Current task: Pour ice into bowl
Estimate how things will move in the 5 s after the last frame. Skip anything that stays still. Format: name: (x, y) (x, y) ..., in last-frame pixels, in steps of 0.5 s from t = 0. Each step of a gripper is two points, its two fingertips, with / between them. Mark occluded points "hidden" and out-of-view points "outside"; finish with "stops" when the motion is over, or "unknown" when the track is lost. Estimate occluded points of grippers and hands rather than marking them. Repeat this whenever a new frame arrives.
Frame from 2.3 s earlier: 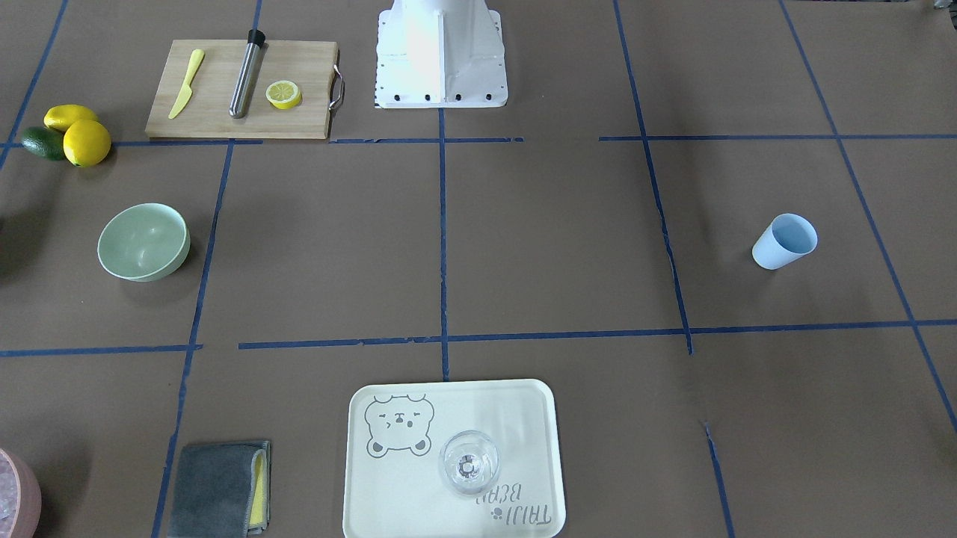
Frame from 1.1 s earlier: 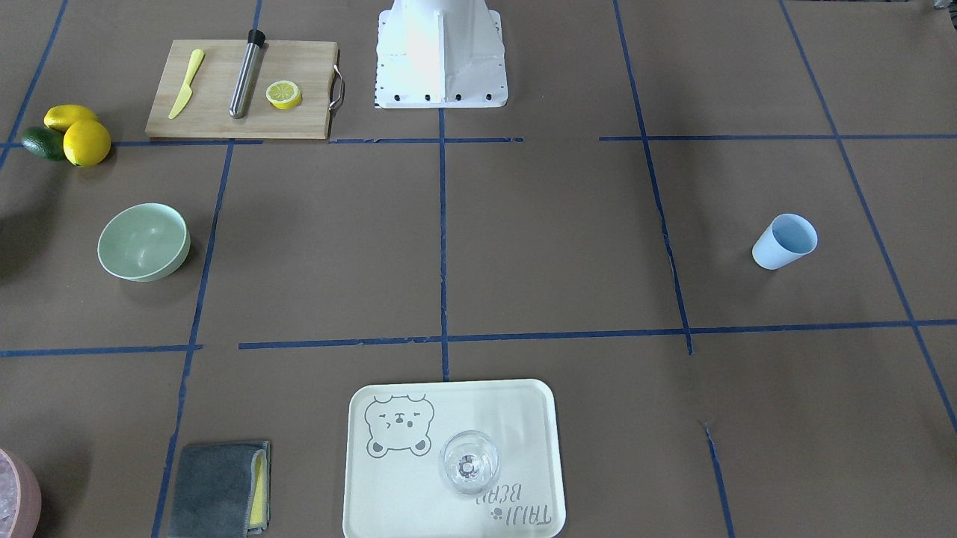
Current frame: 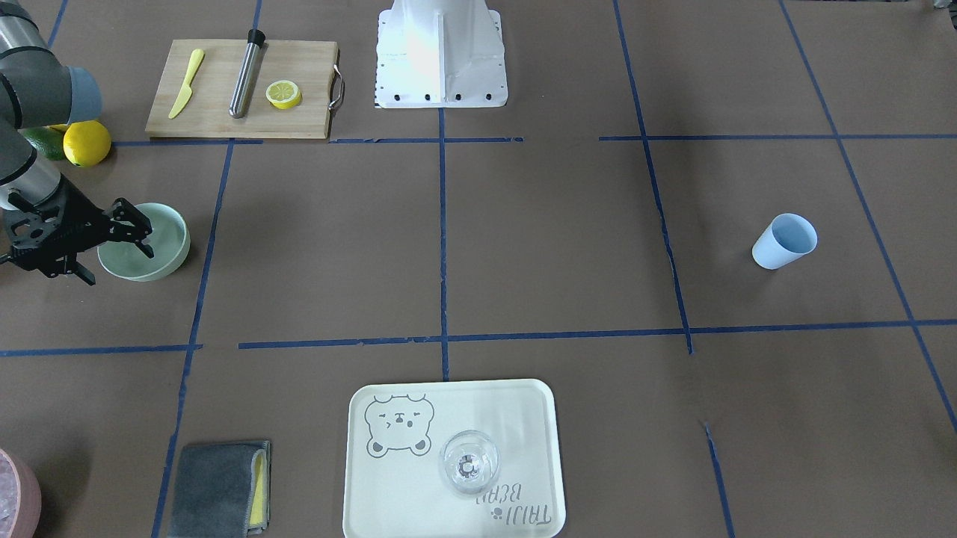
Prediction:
green bowl: (144, 242) (144, 242) (157, 241) (178, 240) (319, 243) (506, 248) (532, 244) (558, 240) stops
robot's right gripper: (148, 260)/(95, 284) (136, 255)/(91, 276) (125, 262)/(116, 266) (168, 268)/(165, 270) (318, 268)/(315, 269) (463, 265)/(461, 265) (525, 253)/(522, 253) (535, 250)/(520, 251) (522, 278)/(473, 283) (339, 310)/(273, 325) (51, 323)/outside

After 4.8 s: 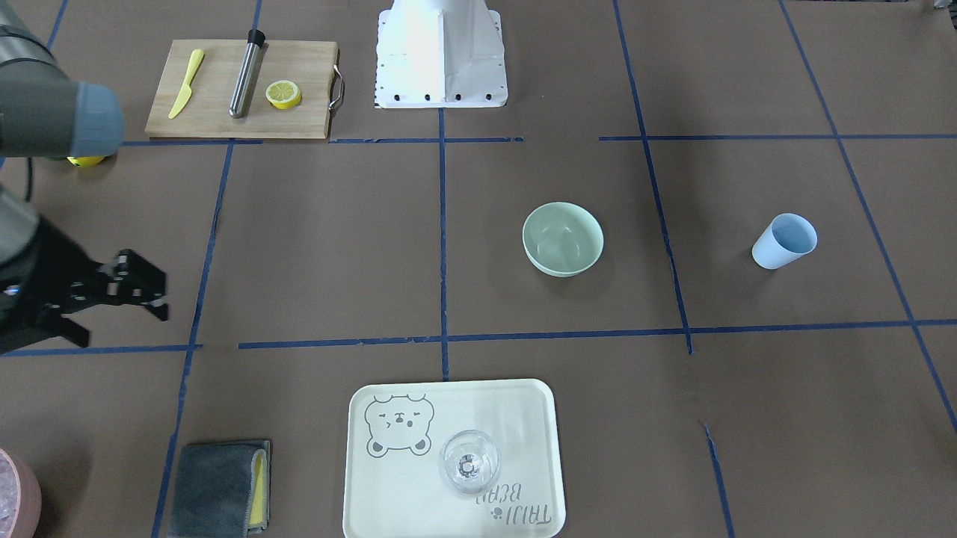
robot's left gripper: outside outside outside outside/(911, 201) (857, 219)/(803, 211) (813, 207)/(764, 206) (813, 212)/(764, 215) (795, 231)/(747, 234) (816, 243)/(768, 249) (812, 258)/(765, 265) (810, 265)/(764, 273)
robot's right gripper: (153, 324)/(80, 349) outside outside outside outside outside stops

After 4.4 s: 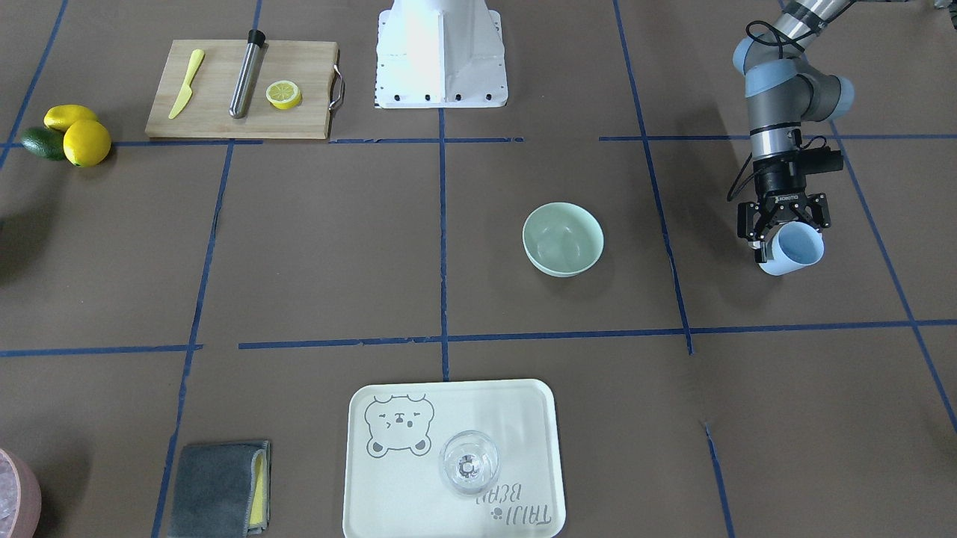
light blue cup: (790, 248) (789, 249) (788, 251) (776, 243) (750, 228) (710, 238) (671, 247) (645, 242) (635, 235) (629, 230) (622, 226)
ice cubes: hidden hidden hidden hidden (748, 231) (709, 240) (686, 250) hidden hidden hidden hidden
robot's left gripper: (813, 257)/(765, 264) (810, 264)/(764, 272) (807, 269)/(768, 275) (785, 266)/(749, 268) (765, 258)/(719, 255) (732, 267)/(685, 263) (695, 283)/(653, 281) (665, 269)/(634, 269) (652, 261)/(633, 265) (639, 252)/(632, 259) (625, 245)/(626, 253)

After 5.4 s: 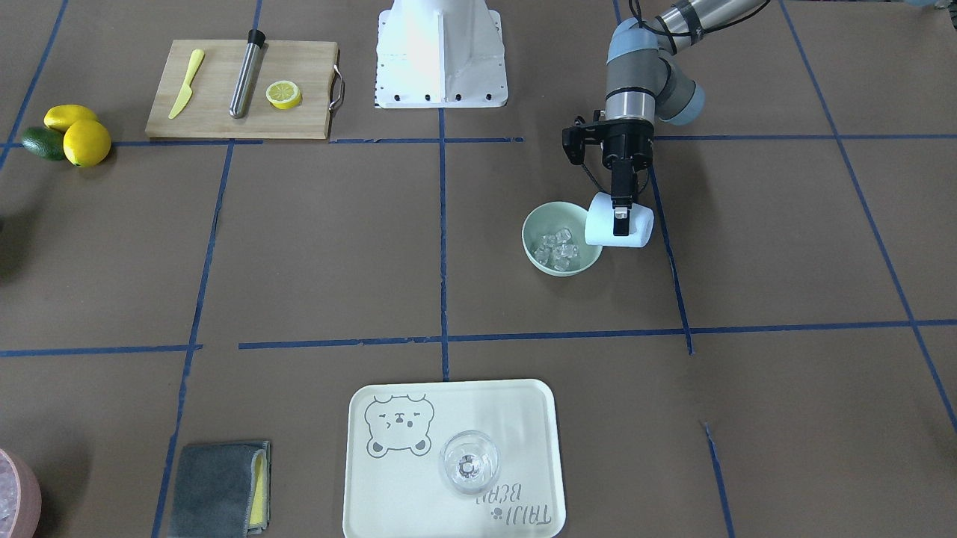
light blue cup: (618, 223) (617, 217) (613, 191) (595, 161) (562, 126) (557, 118) (588, 139) (629, 168) (680, 194) (750, 212) (780, 221)
robot's left gripper: (622, 244)/(627, 252) (620, 241)/(628, 250) (621, 219)/(619, 235) (615, 185)/(588, 199) (574, 165)/(532, 154) (567, 158)/(527, 137) (529, 138)/(497, 107) (582, 186)/(551, 157) (690, 236)/(652, 221) (775, 240)/(740, 237) (830, 246)/(798, 251)

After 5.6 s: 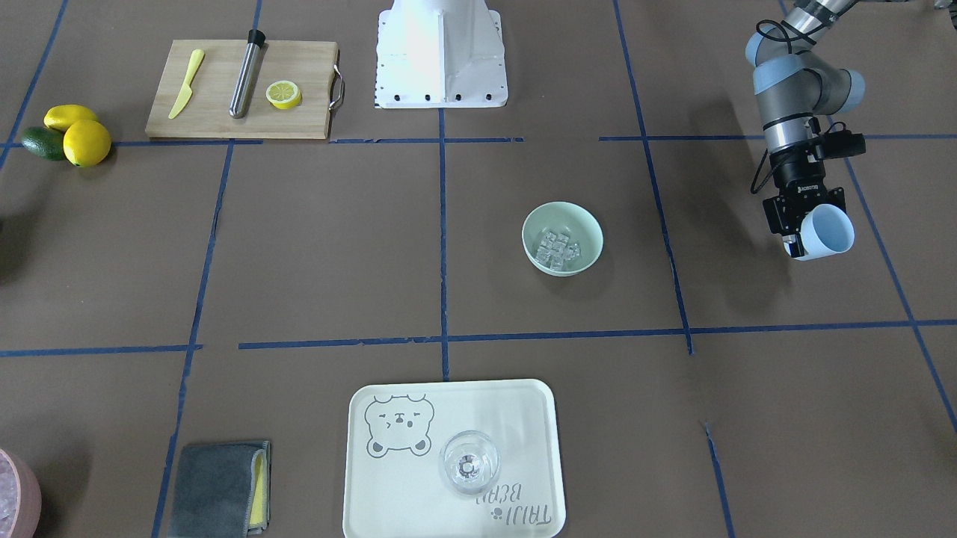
light blue cup: (819, 233) (803, 239) stops
robot's left gripper: (833, 251)/(802, 258) (821, 253)/(788, 260) (820, 246)/(776, 254) (837, 227)/(788, 234) (881, 216)/(822, 219) outside/(887, 221) outside outside outside outside outside
robot's right gripper: outside outside outside outside outside outside outside outside (65, 215)/(2, 254) (349, 216)/(288, 242) (512, 232)/(454, 244)

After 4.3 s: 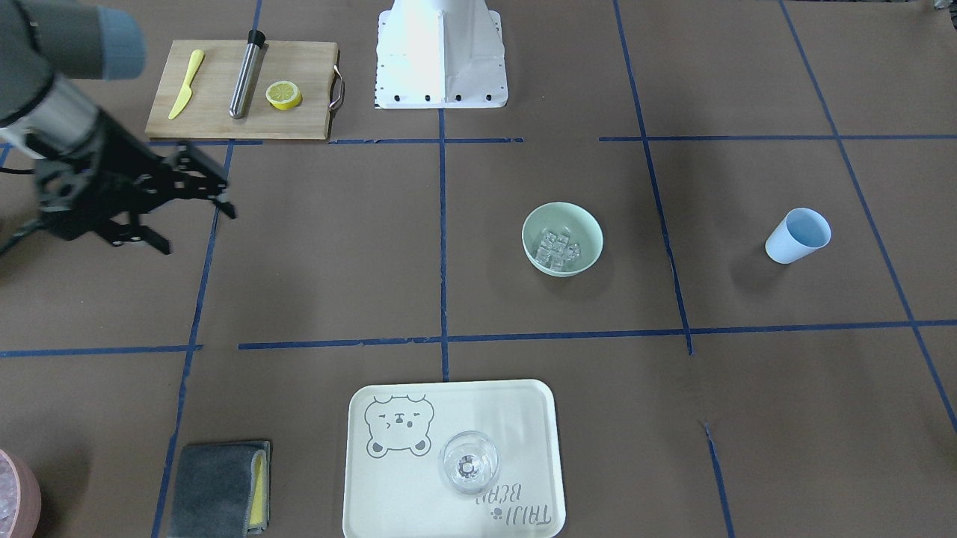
green bowl: (562, 239) (562, 239) (562, 239) (563, 238) (547, 238) (428, 239) (318, 241) (241, 241) (163, 241) (99, 241) (99, 241)
ice cubes: (558, 250) (558, 250) (558, 250) (559, 249) (544, 248) (434, 248) (331, 248) (254, 247) (178, 247) (115, 247) (114, 247)
robot's right gripper: (227, 222)/(166, 255) (449, 219)/(389, 238) (550, 244)/(496, 252) (544, 251)/(508, 256) (524, 255)/(522, 256) (433, 271)/(430, 272) (267, 265)/(265, 266) (136, 253)/(133, 254) (72, 258)/(69, 259) (66, 260)/(35, 274) outside

